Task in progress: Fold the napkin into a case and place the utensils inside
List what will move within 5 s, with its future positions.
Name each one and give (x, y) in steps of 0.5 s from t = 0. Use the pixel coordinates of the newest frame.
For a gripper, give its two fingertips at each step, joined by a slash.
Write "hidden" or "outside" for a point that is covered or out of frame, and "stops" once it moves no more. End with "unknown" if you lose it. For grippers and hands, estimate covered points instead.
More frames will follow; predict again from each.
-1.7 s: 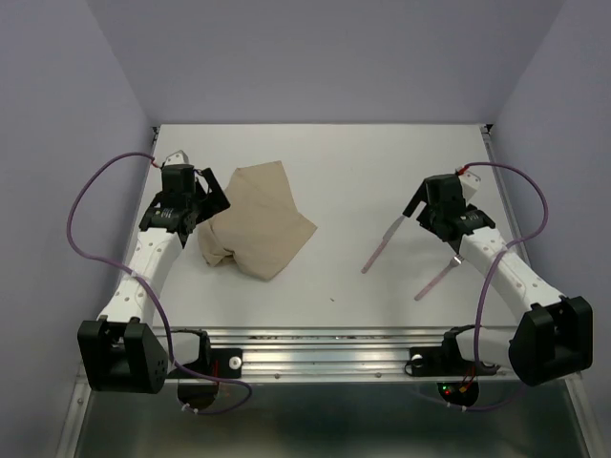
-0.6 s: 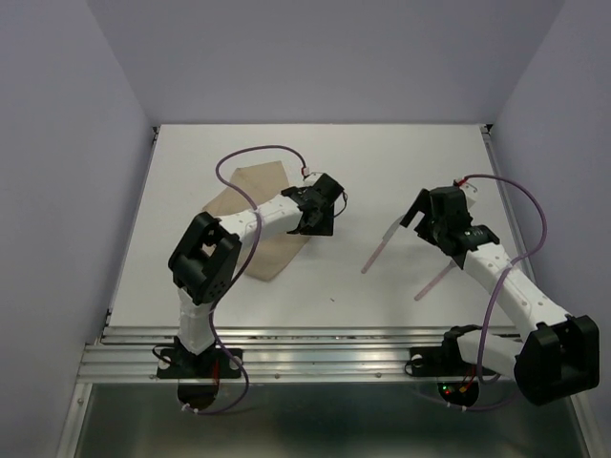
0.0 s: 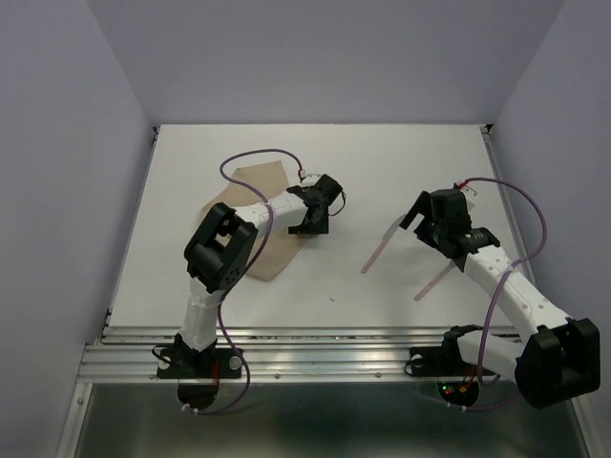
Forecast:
beige cloth napkin: (256, 221) (269, 218) (281, 215) (294, 212) (283, 213) (277, 214) (276, 214) (275, 213) (274, 211) (272, 210) (269, 209)
robot's left gripper: (298, 232)/(316, 232) (310, 229)/(311, 229) (331, 212)/(331, 212) (323, 160)/(323, 160) (248, 171)/(248, 171) (228, 198)/(228, 198) (225, 196)/(225, 196) (222, 194)/(222, 194) (226, 160)/(226, 160) (211, 174)/(211, 174) (209, 175)/(209, 175)
robot's right gripper: (405, 220)/(432, 237) (403, 221)/(430, 238) (394, 227)/(422, 242) (375, 228)/(401, 241) (321, 230)/(349, 236) (300, 241)/(326, 245) (292, 250)/(311, 252) (303, 255)/(303, 255) (331, 202)/(331, 202) (289, 248)/(310, 245) (291, 254)/(312, 251)

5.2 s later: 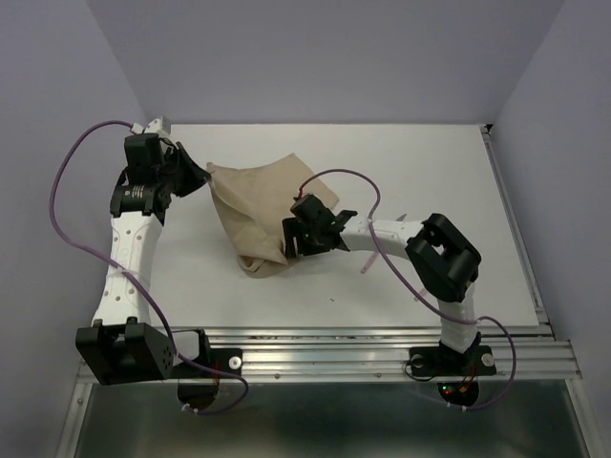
beige cloth napkin: (269, 209) (267, 209) (284, 217) (291, 220) (293, 221) (298, 207) (303, 194) (302, 176) (304, 191) (305, 206) (301, 201)
robot's left gripper: (209, 175)/(209, 175) (209, 175)/(209, 175) (214, 178)/(214, 178) (222, 191)/(222, 191) (224, 196)/(224, 196) (224, 195)/(224, 195) (224, 186)/(224, 186) (207, 74)/(207, 74) (228, 165)/(228, 165) (231, 200)/(231, 200) (220, 146)/(220, 146)
robot's right gripper: (286, 254)/(307, 251) (295, 253)/(295, 253) (326, 240)/(326, 240) (330, 243)/(330, 243) (318, 255)/(328, 256) (320, 260)/(321, 260) (346, 227)/(346, 227) (375, 79)/(375, 79) (374, 169)/(374, 169) (377, 196)/(377, 196) (380, 167)/(380, 167)

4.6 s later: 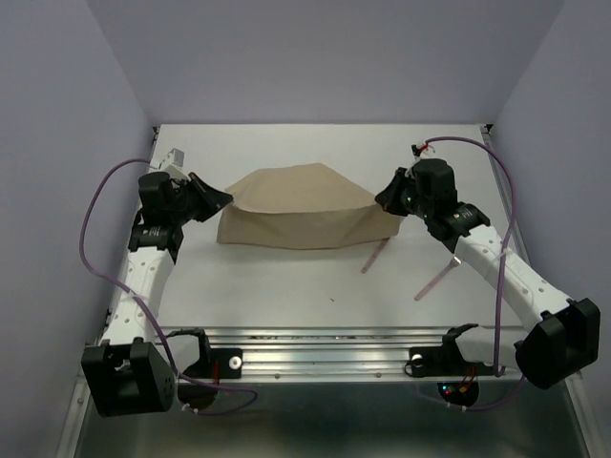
beige cloth napkin: (305, 209) (300, 199) (295, 189) (293, 194) (298, 244) (283, 232) (283, 219) (286, 233) (288, 240) (289, 243) (290, 245)
robot's left gripper: (230, 196)/(230, 196) (215, 129)/(215, 129) (170, 84)/(170, 84) (136, 117)/(136, 117) (197, 160)/(197, 160) (208, 158)/(208, 158) (208, 146)/(208, 146) (213, 176)/(213, 176) (213, 216)/(213, 216) (213, 224)/(213, 224) (215, 233)/(215, 233)
robot's right gripper: (377, 196)/(377, 196) (382, 149)/(382, 149) (406, 94)/(406, 94) (450, 98)/(450, 98) (372, 141)/(372, 141) (345, 137)/(345, 137) (344, 136)/(344, 136) (357, 186)/(357, 186) (354, 227)/(354, 227) (353, 239)/(353, 239) (350, 252)/(350, 252)

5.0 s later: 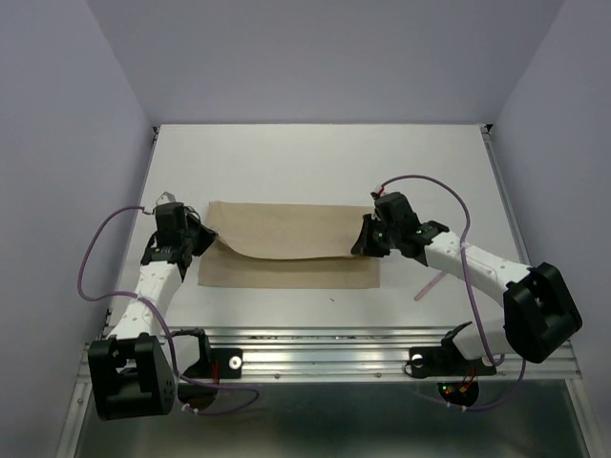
pink-handled knife: hidden hidden hidden hidden (384, 243) (384, 243) (384, 243) (384, 243) (409, 238) (431, 238) (431, 238)
robot's left gripper: (215, 233)/(215, 233) (209, 251)/(224, 233) (206, 231)/(218, 219) (218, 246)/(227, 235) (220, 247)/(229, 238) (211, 247)/(218, 237) (211, 247)/(218, 237) (211, 246)/(218, 236) (212, 246)/(219, 236) (216, 247)/(224, 237) (219, 246)/(227, 236)
robot's right gripper: (350, 252)/(350, 252) (342, 262)/(360, 264) (360, 257)/(375, 259) (358, 258)/(365, 259) (389, 232)/(401, 237) (383, 241)/(395, 246) (379, 239)/(391, 243) (381, 247)/(385, 248) (407, 241)/(408, 241) (413, 231)/(425, 235) (363, 241)/(370, 242)

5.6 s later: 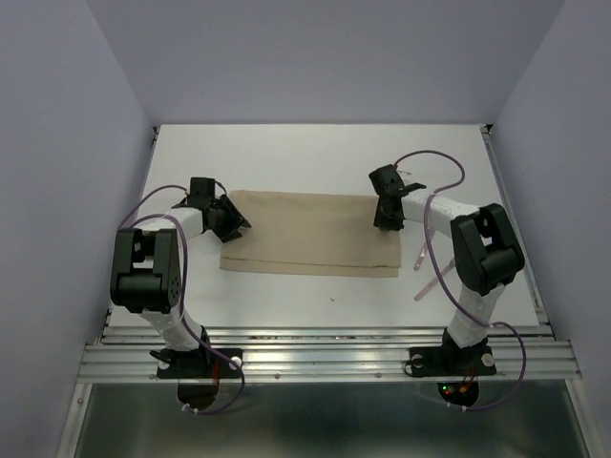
robot's left gripper: (240, 234)/(249, 225) (218, 225)/(232, 215) (217, 255)/(227, 249) (221, 253)/(227, 250) (223, 249)/(223, 249) (224, 246)/(224, 246) stops
robot's right gripper: (382, 226)/(389, 227) (380, 216)/(387, 217) (382, 228)/(389, 229) (382, 228)/(389, 229) (383, 229)/(390, 231) (386, 233)/(393, 235) (387, 235)/(394, 237) (387, 235)/(394, 237) (389, 241)/(398, 243) (397, 261)/(407, 265) (399, 262)/(402, 264)

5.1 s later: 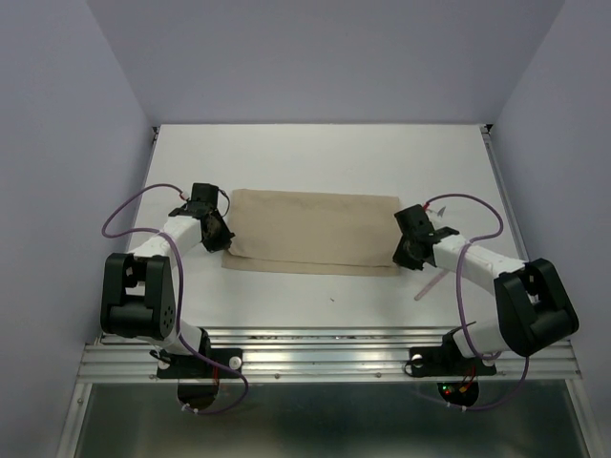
robot's left gripper: (228, 246)/(228, 246) (227, 239)/(227, 239) (225, 228)/(225, 228) (230, 255)/(230, 255) (227, 242)/(227, 242) (223, 246)/(223, 246) (225, 249)/(225, 249) (221, 237)/(221, 237) (225, 257)/(225, 257) (222, 253)/(222, 253) (220, 249)/(220, 249)
robot's right gripper: (400, 262)/(400, 262) (401, 248)/(401, 248) (404, 241)/(404, 241) (403, 280)/(403, 280) (401, 263)/(401, 263) (401, 269)/(401, 269) (401, 283)/(401, 283) (403, 262)/(403, 262) (402, 282)/(402, 282) (402, 280)/(402, 280) (407, 262)/(407, 262)

